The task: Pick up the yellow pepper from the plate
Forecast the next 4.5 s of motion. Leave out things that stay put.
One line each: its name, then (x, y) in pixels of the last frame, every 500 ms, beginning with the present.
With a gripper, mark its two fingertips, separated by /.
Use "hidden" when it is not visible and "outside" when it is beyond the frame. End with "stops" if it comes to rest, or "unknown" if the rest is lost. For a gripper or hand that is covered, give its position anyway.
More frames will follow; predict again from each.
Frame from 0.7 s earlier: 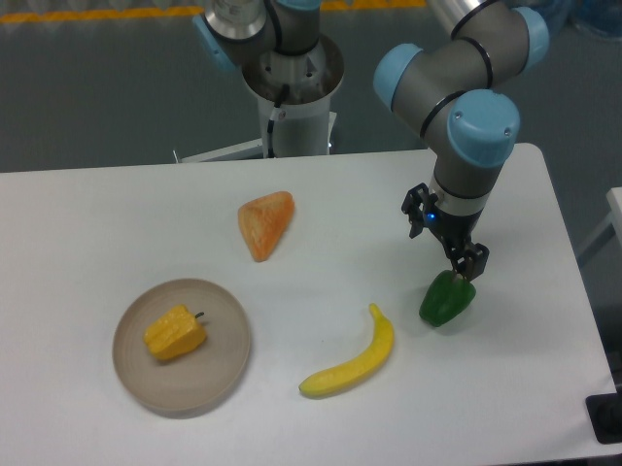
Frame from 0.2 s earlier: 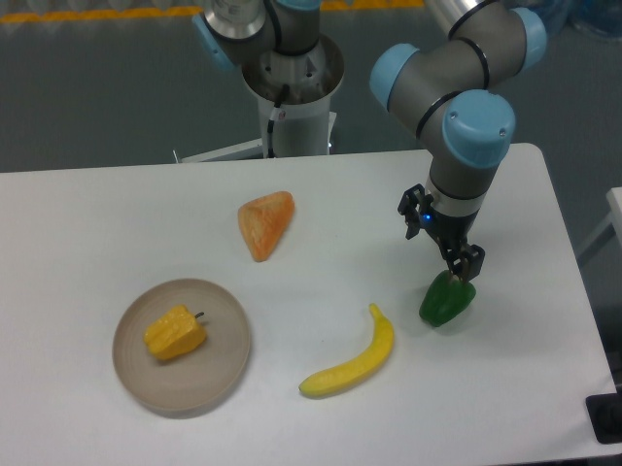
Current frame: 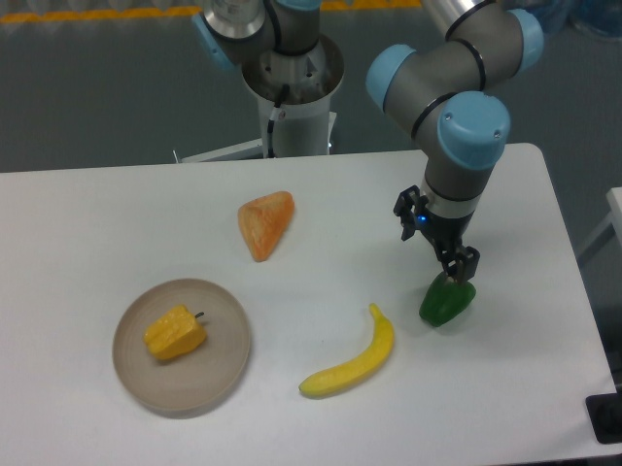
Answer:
yellow bell pepper: (175, 333) (175, 333) (175, 333) (175, 333) (175, 333) (174, 334) (185, 332) (277, 293) (342, 264) (396, 238)
gripper: (448, 278)/(412, 238) (382, 296)/(348, 255) (260, 323)/(227, 283) (213, 331)/(180, 293) (191, 343)/(161, 304) (187, 346)/(165, 319) (188, 343)/(181, 334) (285, 295)/(275, 286) (374, 255)/(364, 246) (403, 244)/(393, 235)

